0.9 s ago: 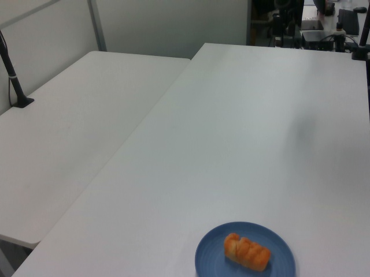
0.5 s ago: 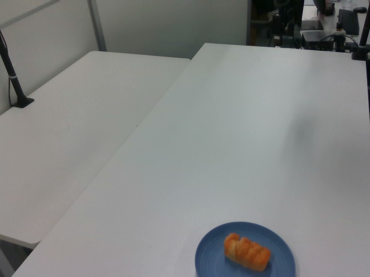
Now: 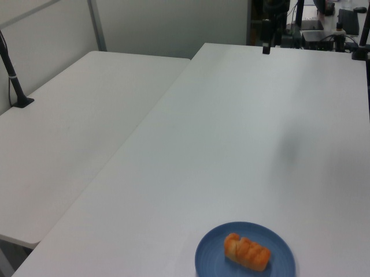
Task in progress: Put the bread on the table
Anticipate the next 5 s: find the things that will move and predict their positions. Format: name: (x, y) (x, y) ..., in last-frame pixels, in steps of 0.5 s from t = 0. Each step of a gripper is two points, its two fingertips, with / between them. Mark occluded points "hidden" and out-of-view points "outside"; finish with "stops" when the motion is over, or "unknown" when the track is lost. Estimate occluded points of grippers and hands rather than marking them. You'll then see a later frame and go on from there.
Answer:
golden bread roll: (247, 252) (247, 252) (247, 252) (247, 252) (247, 252) (244, 233) (263, 165) (279, 89) (287, 53) (288, 63) (285, 92)
gripper: (276, 47)/(265, 55) (264, 77)/(253, 88) (254, 161)/(240, 178) (250, 225)/(238, 251) (249, 237)/(236, 262) (238, 241)/(233, 249) (254, 174)/(252, 177) (277, 93)/(276, 96) (284, 48)/(283, 49) (283, 66)/(282, 68) (283, 93)/(282, 95)

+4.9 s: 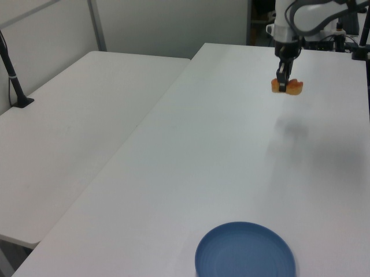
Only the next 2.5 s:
golden bread roll: (287, 87) (279, 112) (279, 115) (280, 118) (280, 121) (280, 121)
gripper: (284, 89)/(283, 91) (277, 112)/(276, 114) (278, 111)/(273, 123) (280, 107)/(274, 120) (280, 100)/(273, 113) (281, 58)/(271, 71)

